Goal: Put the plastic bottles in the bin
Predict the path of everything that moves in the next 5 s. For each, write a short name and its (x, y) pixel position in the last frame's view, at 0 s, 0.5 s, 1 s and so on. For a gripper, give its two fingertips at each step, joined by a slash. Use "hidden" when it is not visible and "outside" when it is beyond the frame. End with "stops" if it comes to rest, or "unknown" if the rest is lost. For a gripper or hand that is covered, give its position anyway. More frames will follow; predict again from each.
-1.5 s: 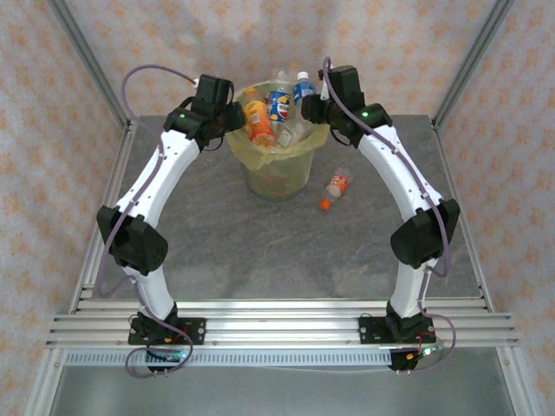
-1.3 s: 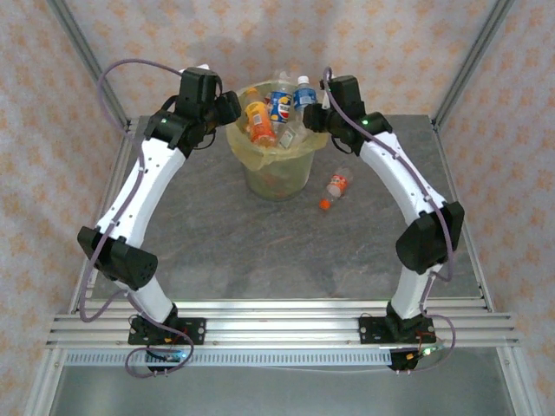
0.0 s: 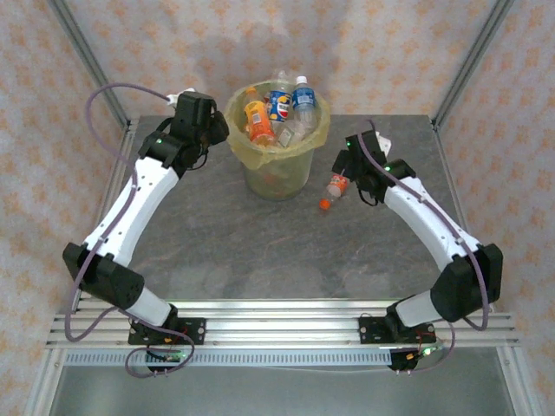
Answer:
clear bottle with red label and orange cap: (336, 186) (336, 186) (336, 186) (339, 189) (351, 170) (324, 126) (291, 102) (280, 111) stops
robot's left gripper: (197, 131)/(217, 122) (174, 142)/(205, 125) (169, 145)/(201, 126) (169, 145)/(201, 126) (178, 146)/(209, 128) (190, 140)/(220, 123) (203, 132)/(230, 119) (203, 132)/(230, 120) (203, 131)/(229, 119) (203, 127)/(229, 114) (202, 127)/(229, 114)
robot's right gripper: (345, 163)/(373, 176) (333, 176)/(360, 190) (329, 178)/(351, 188) (334, 184)/(346, 190) (351, 163)/(362, 168) (328, 101)/(341, 104) (273, 97)/(286, 96) (266, 110)/(278, 108) (262, 111)/(289, 105) (266, 95)/(293, 91) (273, 94)/(286, 92)

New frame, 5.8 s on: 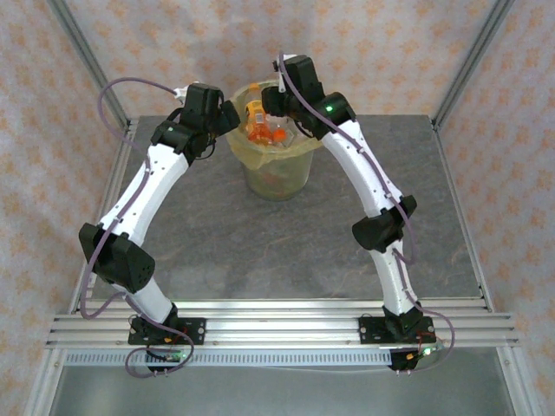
robot's left gripper: (199, 126)/(226, 112) (184, 121)/(213, 106) (146, 143)/(180, 123) (111, 201)/(144, 178) (130, 233)/(162, 215) (141, 224)/(174, 211) (143, 217)/(176, 207) (148, 208)/(179, 199) (161, 197)/(191, 191) stops
robot's right gripper: (267, 97)/(282, 95) (267, 91)/(290, 89) (310, 105)/(345, 104) (385, 172)/(425, 182) (406, 201)/(442, 217) (404, 208)/(436, 224) (392, 202)/(422, 214) (378, 195)/(408, 204) (378, 187)/(408, 195) stops

